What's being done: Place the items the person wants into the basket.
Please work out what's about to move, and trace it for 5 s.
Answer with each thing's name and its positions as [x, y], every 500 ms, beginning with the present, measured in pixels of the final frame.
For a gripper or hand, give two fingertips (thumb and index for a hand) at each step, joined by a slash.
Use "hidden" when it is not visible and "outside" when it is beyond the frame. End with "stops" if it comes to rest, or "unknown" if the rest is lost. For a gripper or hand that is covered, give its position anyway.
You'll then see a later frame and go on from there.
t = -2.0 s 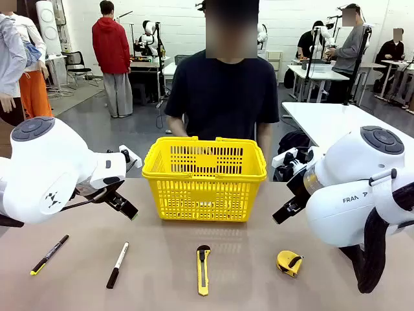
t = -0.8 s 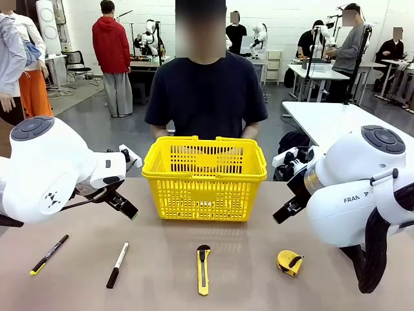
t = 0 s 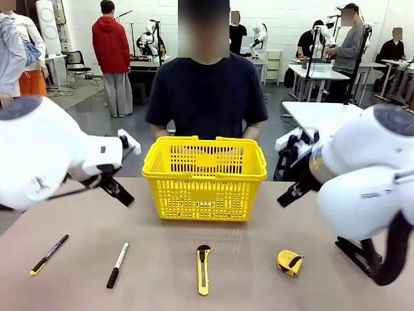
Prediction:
hand on the left: outside outside outside outside outside outside outside outside [134, 127]/[126, 138] [127, 188]/[119, 211] [124, 188]/[118, 212]
robot's left gripper: [131, 205]/[111, 188] [89, 131]/[68, 105] [86, 115]/[64, 88] [79, 116]/[61, 97] [0, 84]/outside outside outside outside stops
robot's right gripper: [302, 187]/[280, 203] [344, 114]/[312, 140] [342, 100]/[308, 127] [356, 106]/[332, 117] outside outside outside outside stops

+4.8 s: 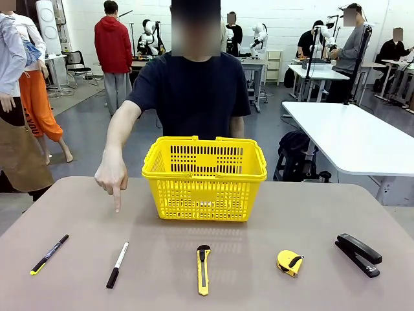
hand on the left: [124, 188]/[117, 212] [125, 188]/[120, 212] [124, 185]/[119, 208] [128, 184]/[122, 206] [130, 182]/[124, 205] [131, 181]/[124, 203] [131, 179]/[125, 201] [132, 177]/[125, 197] [132, 175]/[125, 193] [139, 169]/[133, 181] [149, 161]/[146, 166]
robot's left gripper: outside outside outside [43, 253]/[44, 222] [98, 227]/[77, 208] [102, 228]/[80, 211] [103, 228]/[80, 211] [127, 246]/[96, 237] [137, 250]/[106, 241] [138, 258]/[107, 252] [138, 261]/[107, 256]

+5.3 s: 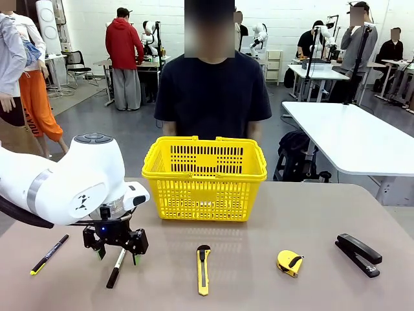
white marker with black cap: [118, 265] [118, 265] [118, 265] [117, 265] [112, 264] [94, 241] [75, 202] [73, 181] [73, 181] [146, 162] [184, 147]
robot's left gripper: [136, 262]/[104, 258] [135, 263]/[103, 259] [122, 265]/[117, 264] [123, 266]/[114, 264] [120, 266]/[115, 266] [97, 253]/[93, 251] [77, 193]/[74, 191] [77, 182]/[74, 180] [77, 182]/[74, 180] [145, 164]/[143, 161] [186, 149]/[185, 146]

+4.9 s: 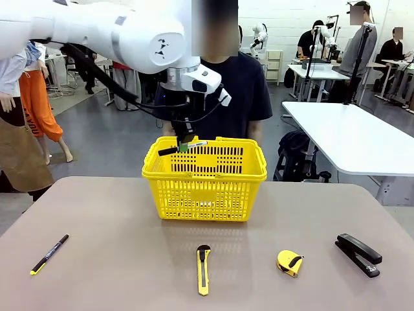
white marker with black cap: [183, 148] [188, 146] [190, 147] [195, 157] [200, 173] [200, 182] [201, 187] [199, 190] [197, 215] [195, 218] [193, 219]
robot's left gripper: [184, 150]/[182, 148] [188, 149]/[187, 147] [191, 149]/[189, 146] [196, 157]/[195, 155] [199, 175]/[198, 173] [200, 185]/[199, 183] [202, 193]/[198, 186] [199, 193]/[195, 183] [200, 189]/[194, 175] [188, 169]/[181, 157] [144, 149]/[133, 139]

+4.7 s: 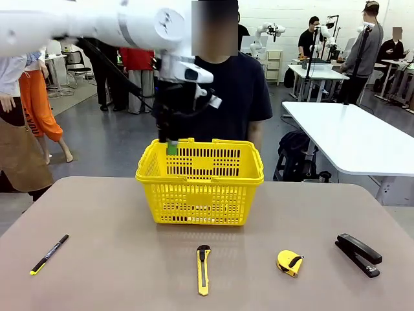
robot's left gripper: [172, 156]/[164, 145] [130, 151]/[118, 141] [135, 164]/[121, 153] [133, 163]/[119, 152] [133, 162]/[119, 152] [33, 114]/[49, 109] outside outside outside stops

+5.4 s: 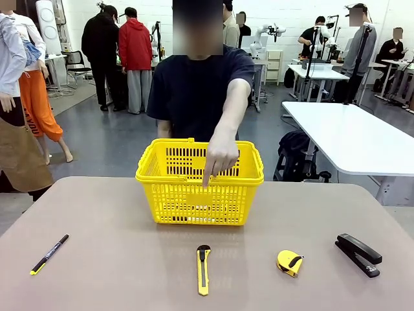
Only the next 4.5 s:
hand on the right: [211, 170]/[204, 188] [202, 176]/[201, 196] [202, 176]/[202, 196] [203, 175]/[202, 196] [206, 173]/[204, 194] [209, 172]/[206, 192] [211, 171]/[207, 190] stops
robot's left gripper: outside outside outside [84, 136]/[75, 123] [143, 205]/[120, 186] [146, 209]/[122, 190] [146, 208]/[122, 189] [185, 236]/[146, 220] [205, 267]/[162, 259] [225, 264]/[186, 265]

